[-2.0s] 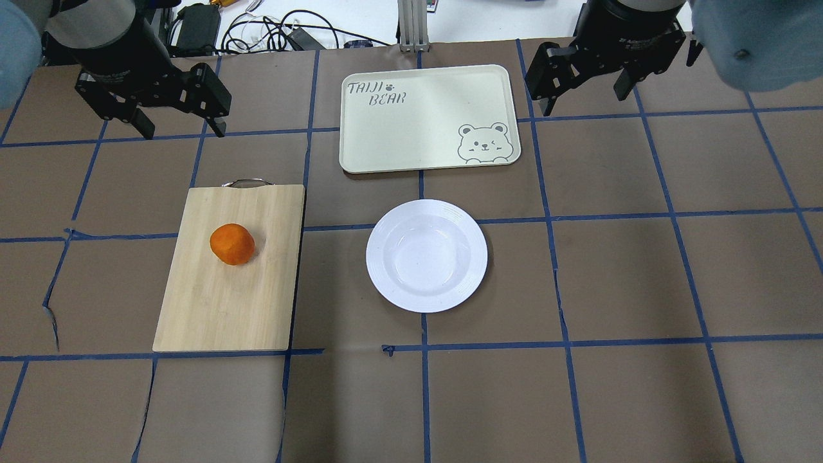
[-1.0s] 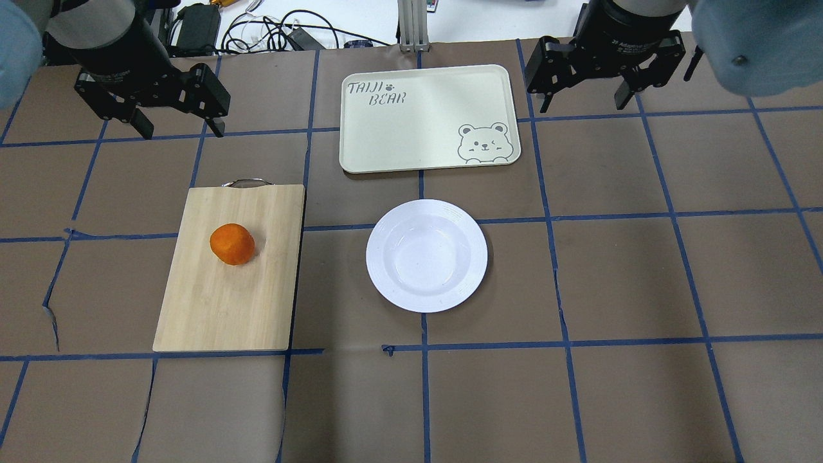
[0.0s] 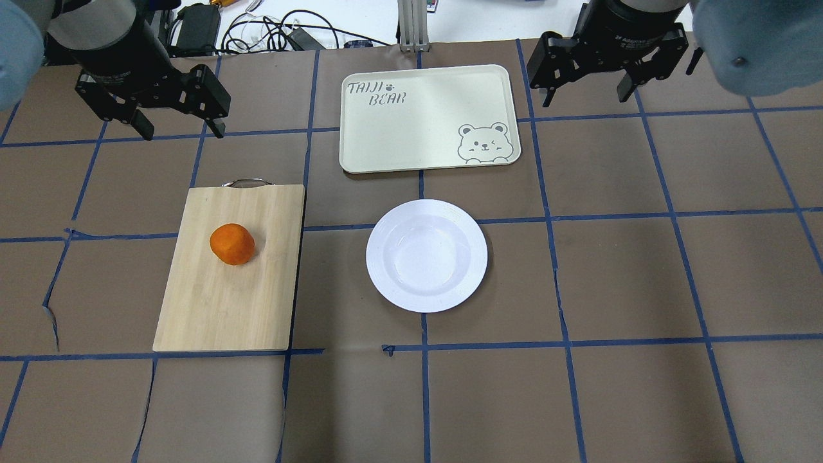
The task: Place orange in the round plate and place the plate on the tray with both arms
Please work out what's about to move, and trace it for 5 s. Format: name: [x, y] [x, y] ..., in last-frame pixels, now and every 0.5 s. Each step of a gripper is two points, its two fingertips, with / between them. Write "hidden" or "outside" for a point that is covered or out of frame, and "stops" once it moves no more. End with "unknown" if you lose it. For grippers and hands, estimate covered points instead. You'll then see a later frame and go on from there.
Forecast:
orange: [233, 244] [233, 244] [233, 244] [233, 244] [233, 244] [233, 244] [233, 244] [233, 244] [233, 244] [237, 210] [303, 202]
robot's left gripper: [153, 135]/[219, 133] [153, 136]/[219, 133] [164, 148]/[227, 146] [170, 176]/[228, 172] [172, 220]/[223, 210] [186, 231]/[234, 220] [203, 234]/[248, 221] [207, 241]/[252, 226] [215, 252]/[254, 238] [220, 222]/[254, 207] [308, 203]/[340, 183]
robot's right gripper: [546, 101]/[617, 97] [547, 103]/[618, 98] [548, 104]/[619, 99] [546, 103]/[617, 97] [543, 106]/[613, 100] [543, 108]/[612, 102] [543, 108]/[612, 102] [542, 111]/[612, 104] [543, 117]/[612, 111] stops

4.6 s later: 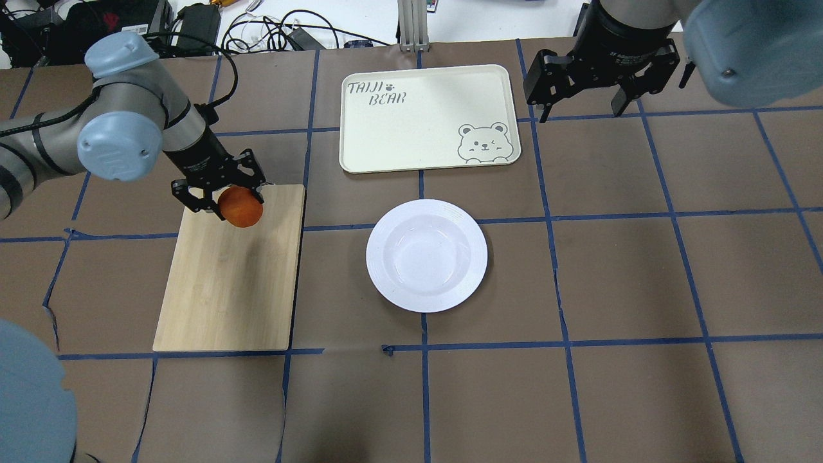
orange: [240, 206] [326, 201] [392, 217] [447, 246] [447, 244] [448, 241] [449, 242] [449, 242] [447, 241] [435, 247] [426, 250]
robot's left gripper: [235, 210]/[269, 194] [336, 210]/[368, 190] [397, 234]/[430, 215] [399, 230]/[442, 206] [343, 209]/[389, 191] [248, 165]/[300, 150] [175, 151]/[232, 133] [155, 156]/[216, 136] [148, 156]/[212, 142] stops
robot's right gripper: [543, 117]/[612, 111] [543, 117]/[612, 112] [543, 117]/[612, 112] [543, 116]/[612, 111] [538, 114]/[605, 110] [505, 120]/[560, 122] [487, 174]/[534, 177] [483, 219]/[528, 223] [479, 242]/[523, 248] [458, 249]/[501, 257] [450, 254]/[494, 263]

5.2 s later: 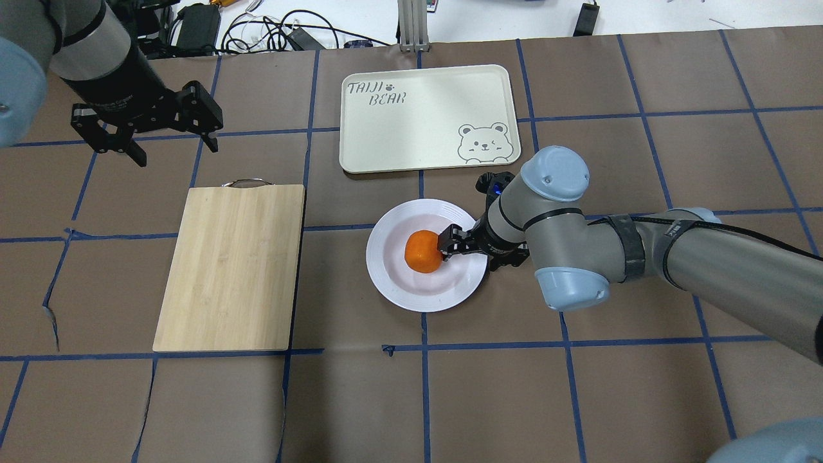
orange: [424, 251] [423, 251] [422, 251] [423, 251] [426, 250] [429, 250] [440, 233] [420, 155] [421, 104] [417, 102] [415, 110]
white round plate: [427, 255] [427, 255] [427, 255] [427, 254] [427, 253] [427, 252] [427, 239] [430, 159] [432, 117] stops
robot's right gripper: [448, 256]/[491, 266] [443, 253]/[484, 265] [438, 253]/[478, 267] [449, 251]/[485, 266] [450, 255]/[476, 266] [461, 259]/[465, 260] [461, 236]/[465, 237] [463, 170]/[466, 172] [463, 118]/[466, 119] [464, 115]/[470, 119] [478, 74]/[514, 90]

